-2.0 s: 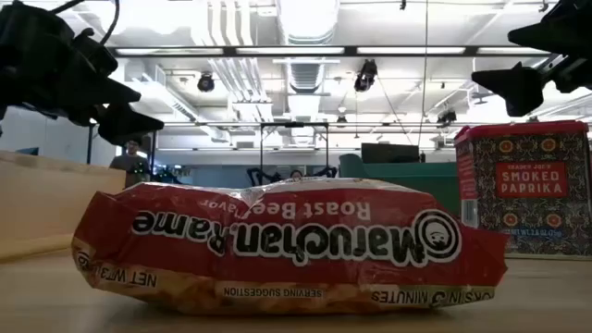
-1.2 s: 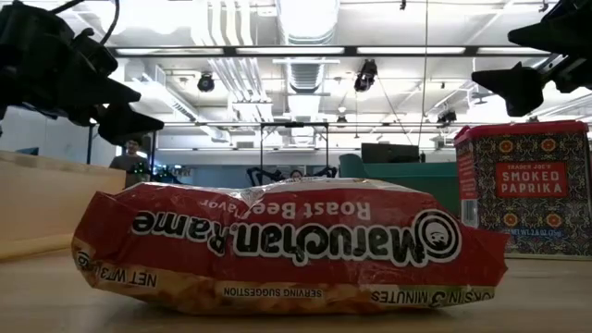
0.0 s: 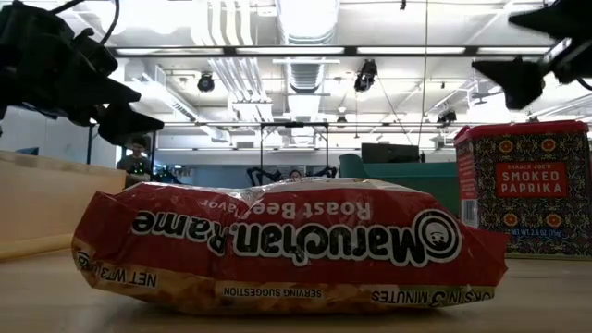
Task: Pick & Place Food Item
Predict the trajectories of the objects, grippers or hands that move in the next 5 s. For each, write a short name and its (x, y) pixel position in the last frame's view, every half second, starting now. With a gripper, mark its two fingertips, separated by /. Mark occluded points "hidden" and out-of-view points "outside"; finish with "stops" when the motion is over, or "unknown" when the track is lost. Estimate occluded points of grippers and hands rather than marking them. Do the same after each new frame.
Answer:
robot's left gripper: (163, 125)/(139, 98) (163, 126)/(139, 98) (163, 125)/(139, 98) (170, 103)/(159, 56) (190, 76)/(191, 32) (196, 66)/(199, 20) stops
robot's right gripper: (507, 20)/(471, 62) outside/(473, 36) outside/(458, 33) (463, 33)/(480, 70) (456, 20)/(473, 62) (447, 55)/(477, 92) (448, 112)/(484, 137) (475, 167)/(512, 166) (489, 207)/(520, 190) (492, 219)/(520, 197) (497, 215)/(512, 202)

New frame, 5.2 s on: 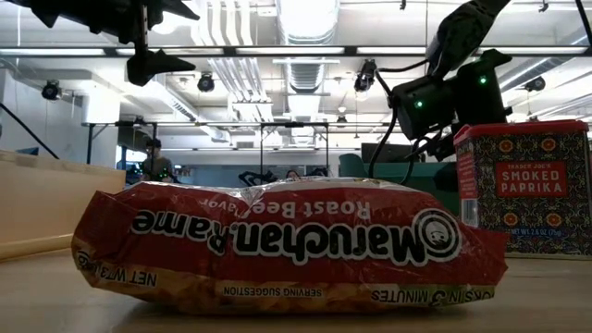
yellow snack packet: hidden hidden (464, 220) (453, 191) (439, 158) (412, 132) (381, 120) (371, 150) hidden hidden hidden
robot's right gripper: (498, 213)/(509, 204) (497, 207)/(499, 205) (488, 202)/(488, 202) (471, 166)/(471, 166) (452, 132)/(452, 133) (408, 93)/(408, 93) (374, 94)/(374, 94) (362, 139)/(362, 139) (358, 165)/(358, 165) (359, 169)/(359, 169) (350, 164)/(362, 172)

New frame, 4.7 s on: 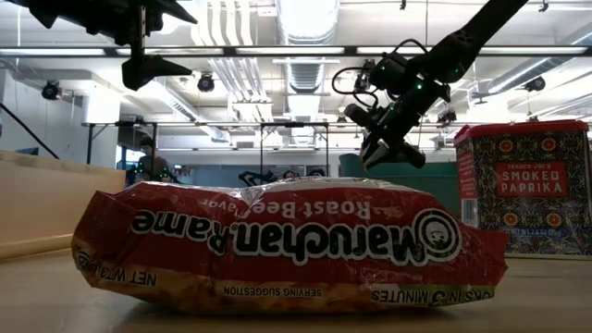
smoked paprika tin: (524, 190) (524, 190) (524, 190) (524, 190) (524, 190) (524, 190) (517, 189) (511, 189) stops
robot's right gripper: (355, 167)/(358, 170) (348, 162)/(363, 172) (355, 117)/(363, 129) (417, 72)/(412, 91) (488, 20)/(469, 51) (544, 38)/(510, 72) (538, 127)/(504, 137) (522, 118)/(492, 128) (520, 91)/(481, 108) (544, 91)/(485, 119) (503, 103)/(444, 118)

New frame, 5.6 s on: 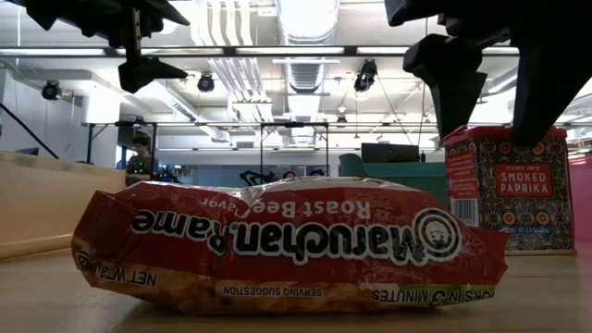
smoked paprika tin: (510, 190) (498, 154) (487, 118) (495, 85) (536, 79) (564, 105) (571, 139) (572, 173) (563, 189) stops
robot's right gripper: (519, 150)/(450, 150) (513, 169)/(472, 166) (493, 111)/(468, 118) (493, 58)/(480, 66) (530, 59)/(533, 66) (554, 95)/(579, 91) (564, 128)/outside (566, 161)/outside (539, 164)/(585, 158) (529, 163)/(573, 157) (505, 115)/(545, 114)

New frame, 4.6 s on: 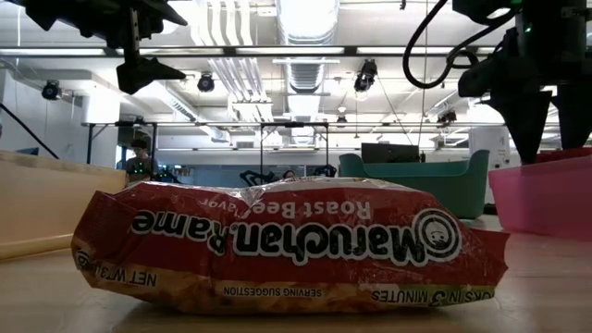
robot's left gripper: (185, 76)/(186, 25) (184, 76)/(187, 22) (186, 64)/(188, 5) (202, 54)/outside (200, 69)/(209, 18) (195, 59)/(197, 1) (193, 55)/outside stops
robot's right gripper: (530, 161)/(573, 155) (488, 104)/(526, 106) (445, 78)/(484, 88) (387, 116)/(419, 125) (363, 166)/(397, 172) (364, 194)/(387, 195) (368, 199)/(382, 199) (362, 208)/(377, 209) (366, 216)/(380, 217) (370, 219)/(370, 219) (346, 188)/(346, 189)

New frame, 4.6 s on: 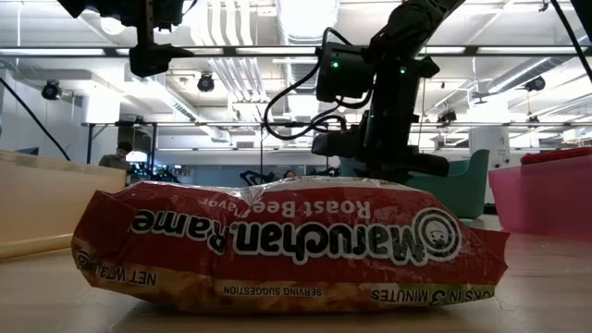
small green item: hidden hidden (283, 61) hidden hidden hidden hidden hidden hidden hidden (30, 33)
robot's left gripper: (193, 55)/outside (193, 55)/outside (204, 43)/outside (228, 34)/outside (254, 11)/outside outside outside outside outside (131, 31)/(131, 31) (68, 44)/(68, 44)
robot's right gripper: (368, 218)/(369, 218) (336, 173)/(336, 173) (262, 66)/(262, 66) (244, 7)/(244, 7) outside outside outside outside outside outside outside/(252, 16)

